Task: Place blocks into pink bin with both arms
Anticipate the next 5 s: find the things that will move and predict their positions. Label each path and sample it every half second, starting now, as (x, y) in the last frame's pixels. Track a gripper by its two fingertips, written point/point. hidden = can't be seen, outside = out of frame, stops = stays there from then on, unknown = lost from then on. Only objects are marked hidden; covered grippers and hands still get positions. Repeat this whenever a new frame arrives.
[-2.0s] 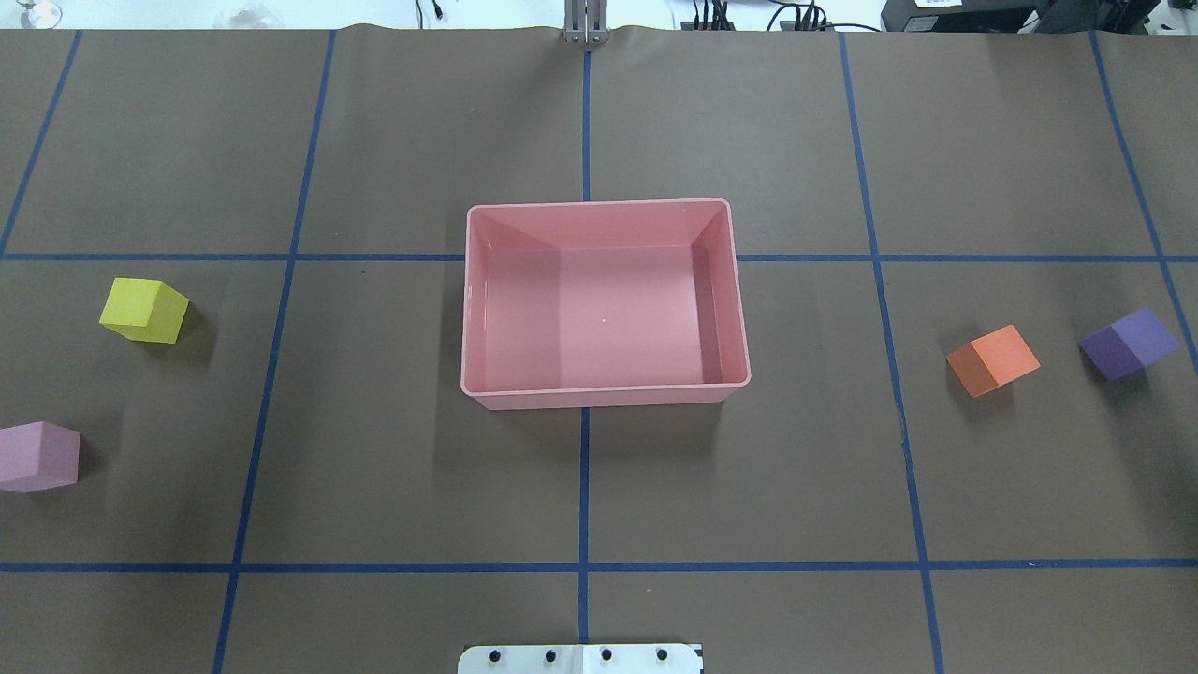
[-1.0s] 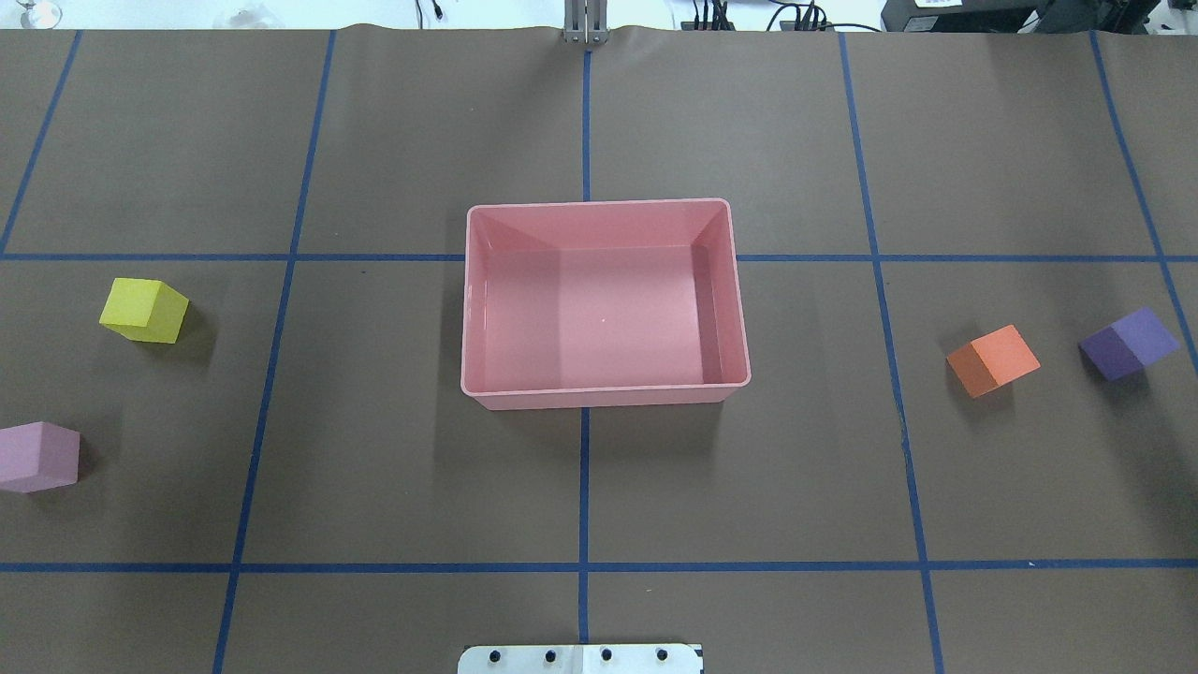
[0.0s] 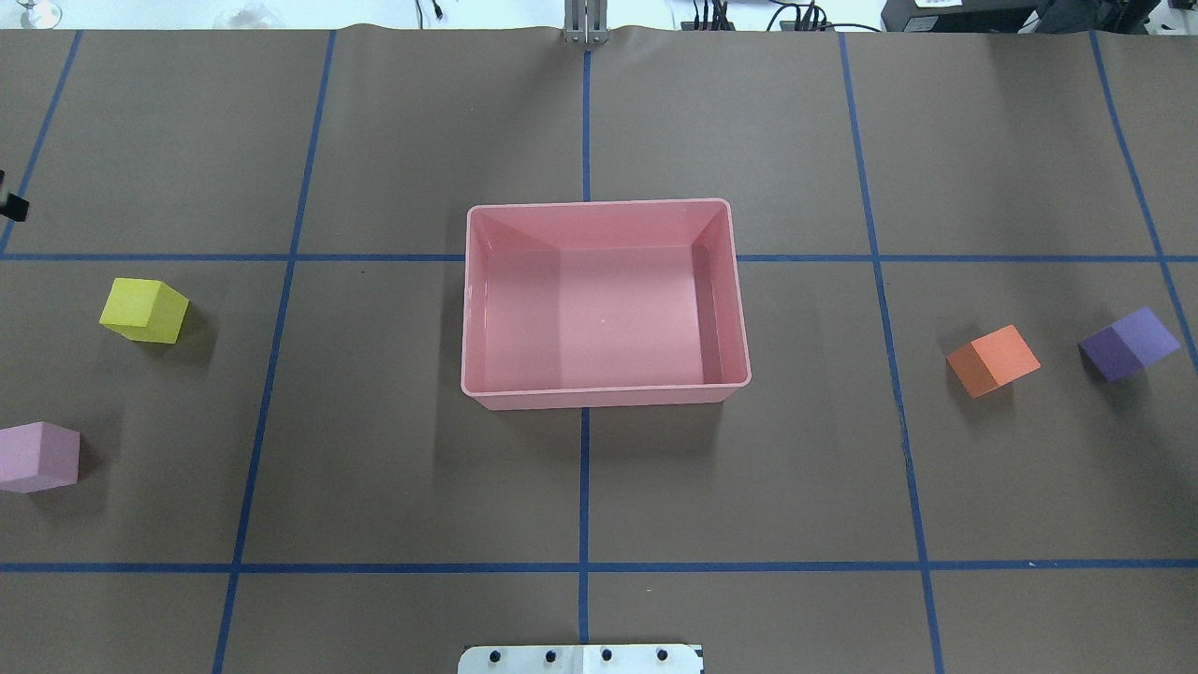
yellow block: (144, 311) (144, 311) (144, 311) (144, 311) (144, 311) (144, 311) (144, 309) (146, 297) (167, 248) (265, 196) (380, 198)
robot's left gripper: outside/(15, 213) (30, 252)/(104, 247) (41, 259)/(116, 257) (59, 270)/(132, 271) (87, 286)/(154, 286) (106, 297)/(172, 298) (119, 312)/(180, 313) (133, 307)/(173, 307) (149, 256)/(189, 248) (253, 189)/(296, 170) (366, 204)/(410, 182)
robot's right gripper: outside outside (1196, 200)/outside (1162, 196)/outside (1149, 197)/outside (1148, 196)/outside (1146, 197)/outside (1102, 185)/(1174, 186) (996, 217)/(1066, 214) (965, 299)/(1032, 284) (965, 334)/(1031, 318)

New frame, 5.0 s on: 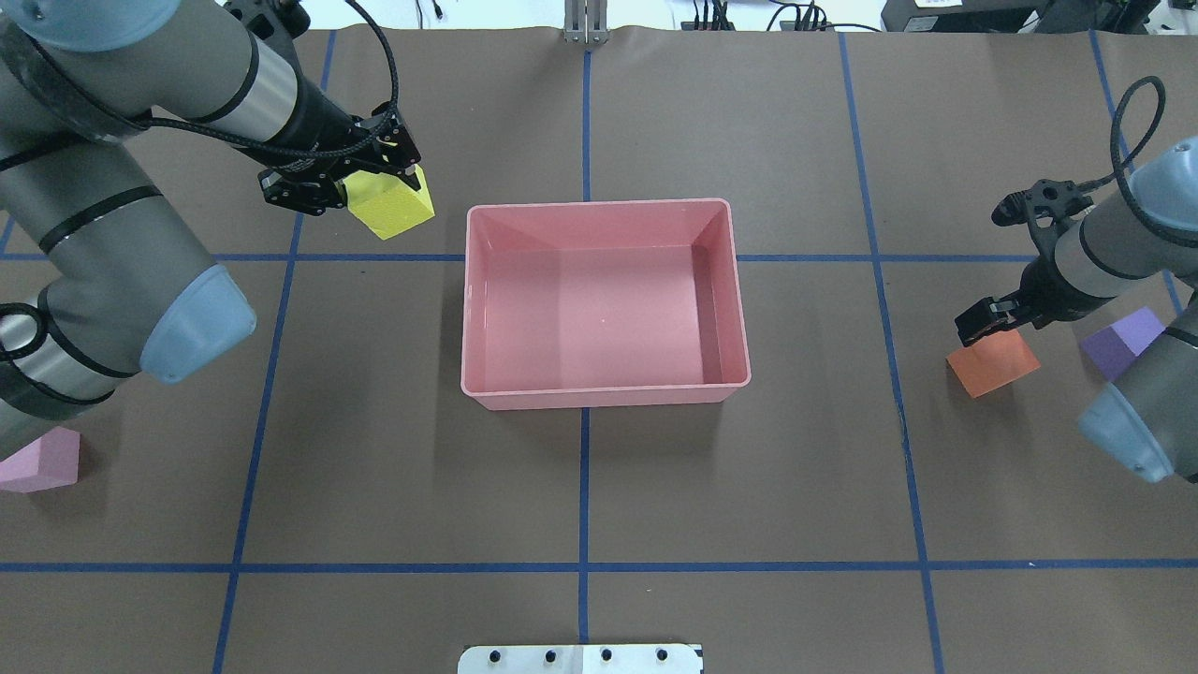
yellow block: (387, 198) (440, 212) (536, 249) (574, 293) (565, 335) stops
orange block: (992, 361) (992, 361) (992, 361) (995, 357) (984, 312) (940, 242) (826, 258) (712, 275) (679, 287) (676, 298) (676, 298)
robot's left gripper: (369, 205)/(413, 183) (420, 214)/(464, 191) (515, 254)/(557, 232) (551, 282)/(605, 251) (544, 269)/(615, 231) (363, 232)/(442, 213) (112, 258)/(197, 260) outside/(25, 306) outside outside outside/(46, 396)
robot's right gripper: (965, 336)/(1031, 320) (963, 357)/(1027, 341) (964, 360)/(1027, 345) (969, 355)/(1013, 344) (961, 319)/(1005, 311) (913, 201)/(960, 206) (755, 224)/(809, 229) (664, 263)/(715, 267) (647, 269)/(701, 273) (638, 248)/(714, 254) (649, 222)/(727, 232)

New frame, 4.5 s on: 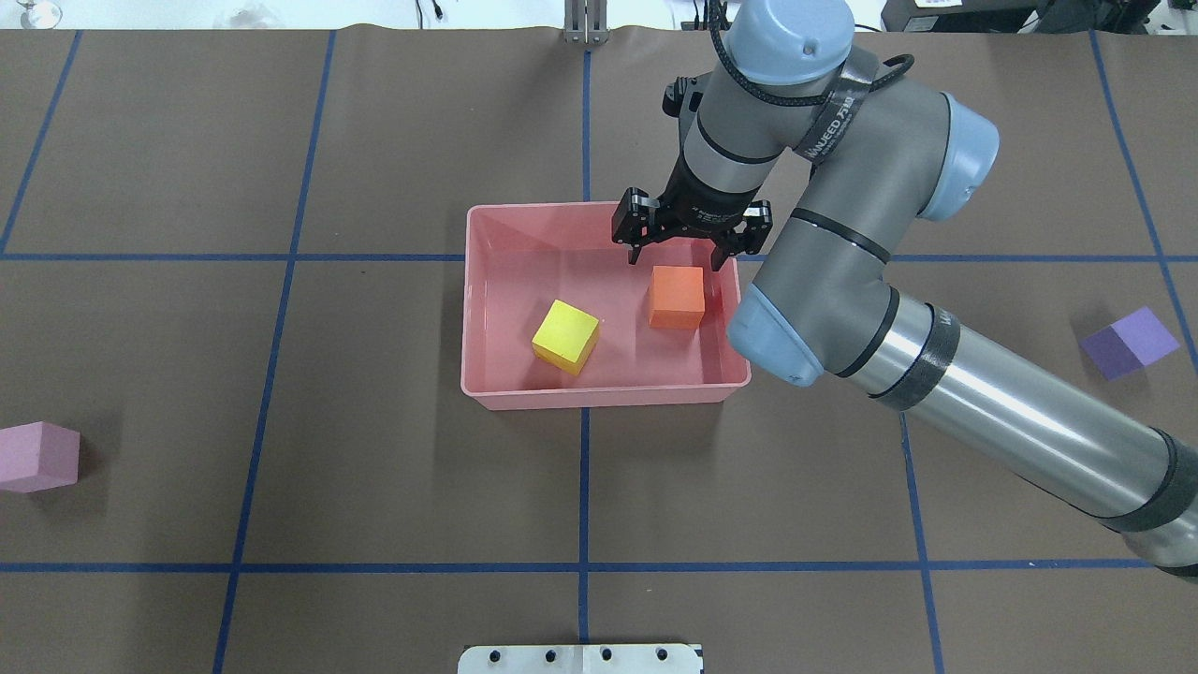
pink block: (34, 457) (34, 457) (34, 457) (40, 453) (54, 444) (67, 436) (116, 405) (291, 314) (332, 292) (377, 286) (499, 280)
robot's left gripper: outside outside/(45, 394) outside/(46, 415) outside/(61, 437) (13, 463)/(83, 457) (44, 452)/(92, 447) (123, 398)/(172, 391) (262, 326)/(311, 316) (310, 301)/(361, 289) (342, 289)/(393, 275) (477, 282)/(526, 261)
robot's right gripper: (638, 249)/(714, 256) (649, 223)/(726, 232) (673, 205)/(751, 217) (719, 186)/(797, 202) (836, 159)/(913, 170) (987, 179)/(1061, 176) (1119, 253)/(1191, 237) (1137, 291)/outside (1117, 335)/(1174, 308) (1111, 357)/(1164, 331) (1104, 347)/(1140, 329)

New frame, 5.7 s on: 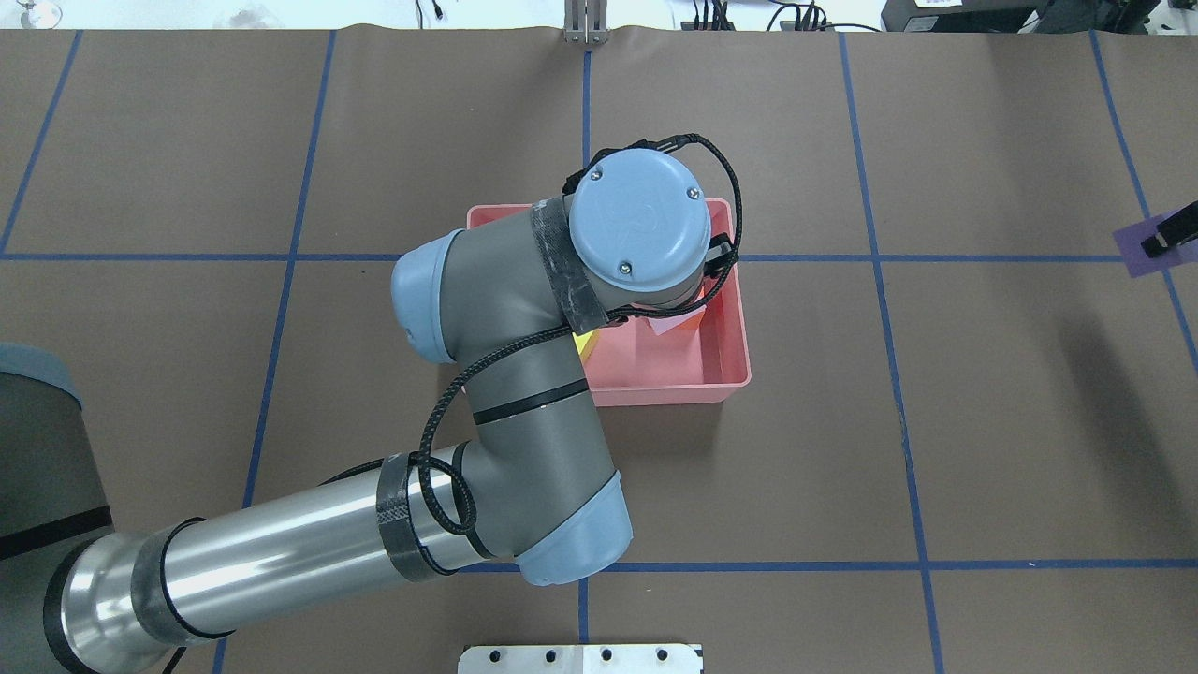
pink block: (674, 303) (661, 350) (677, 348) stops
purple block: (1161, 243) (1157, 197) (1088, 157) (982, 141) (785, 208) (668, 261) (610, 266) (550, 268) stops
robot's left gripper: (644, 303)/(688, 282) (627, 307)/(703, 275) (518, 245)/(605, 224) (249, 189)/(339, 192) outside/(32, 173) outside outside outside outside outside outside
robot's right gripper: (1149, 250)/(1187, 239) (1144, 200)/(1182, 193) (1107, 136)/(1148, 136) (936, 141)/(984, 151) (742, 209)/(794, 220) (639, 256)/(689, 266) (609, 250)/(677, 266) (733, 197)/(812, 216) (1030, 199)/(1108, 197) (1186, 245)/outside outside

